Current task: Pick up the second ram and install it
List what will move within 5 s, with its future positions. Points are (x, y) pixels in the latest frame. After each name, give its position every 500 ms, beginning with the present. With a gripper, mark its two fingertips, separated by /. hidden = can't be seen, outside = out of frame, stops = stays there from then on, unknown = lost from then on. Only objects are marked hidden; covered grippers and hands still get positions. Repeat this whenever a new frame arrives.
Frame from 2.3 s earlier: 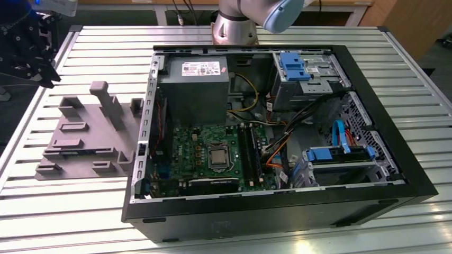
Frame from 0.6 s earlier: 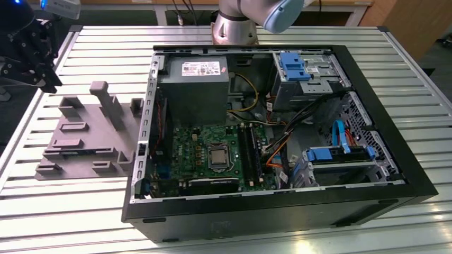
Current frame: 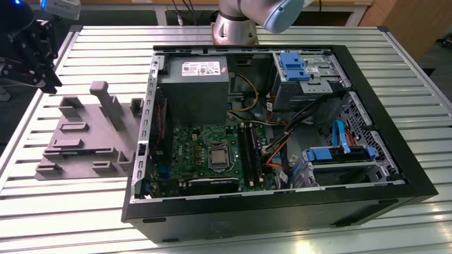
gripper: (58, 90)/(54, 96) (58, 90)/(54, 96) (58, 90)/(54, 96) (58, 90)/(54, 97) (58, 90)/(54, 97) (58, 90)/(54, 97) (58, 90)/(54, 97) (58, 92)/(54, 99) (58, 95)/(55, 101) (59, 94)/(55, 104) (60, 95)/(53, 109)

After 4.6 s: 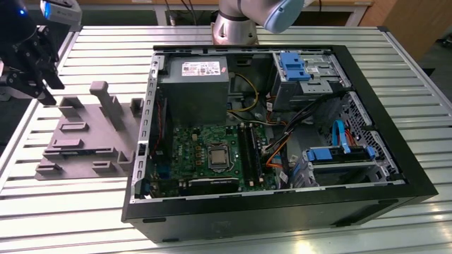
gripper: (60, 94)/(54, 105) (60, 96)/(52, 110) (59, 99)/(52, 114) (60, 99)/(53, 114) (60, 99)/(53, 114) (61, 101)/(54, 116) (62, 104)/(55, 119) (63, 106)/(56, 120) (63, 106)/(56, 121) (63, 107)/(56, 122) (64, 111)/(57, 126)

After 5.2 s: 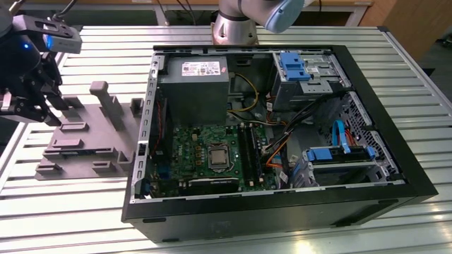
gripper: (65, 112)/(58, 127) (66, 115)/(60, 130) (67, 118)/(60, 133) (67, 119)/(61, 134) (68, 122)/(62, 136) (70, 124)/(64, 139) (71, 127)/(65, 142) (72, 132)/(66, 146) (73, 135)/(68, 149) stops

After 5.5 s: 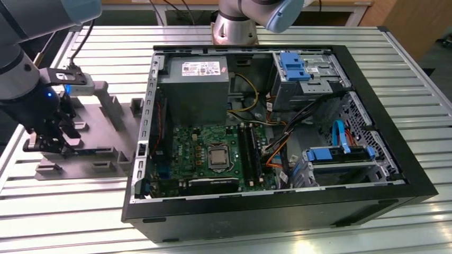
gripper: (78, 140)/(72, 154) (79, 142)/(74, 156) (80, 143)/(76, 157) (81, 146)/(77, 157) (82, 148)/(79, 158) (82, 150)/(80, 157) (81, 151)/(79, 158) stops

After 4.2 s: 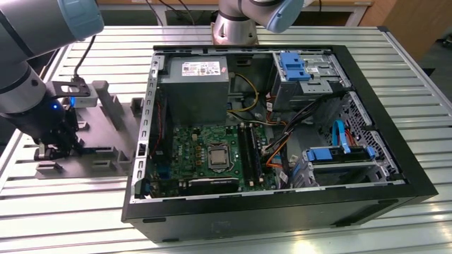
dark RAM stick: (79, 151) (79, 151) (79, 150) (78, 149) (77, 148) (76, 146) (75, 145) stops
gripper: (81, 151)/(79, 158) (81, 153)/(80, 156) (81, 153)/(80, 155) (80, 152)/(79, 154) (78, 150)/(77, 152) (75, 148)/(75, 150) stops

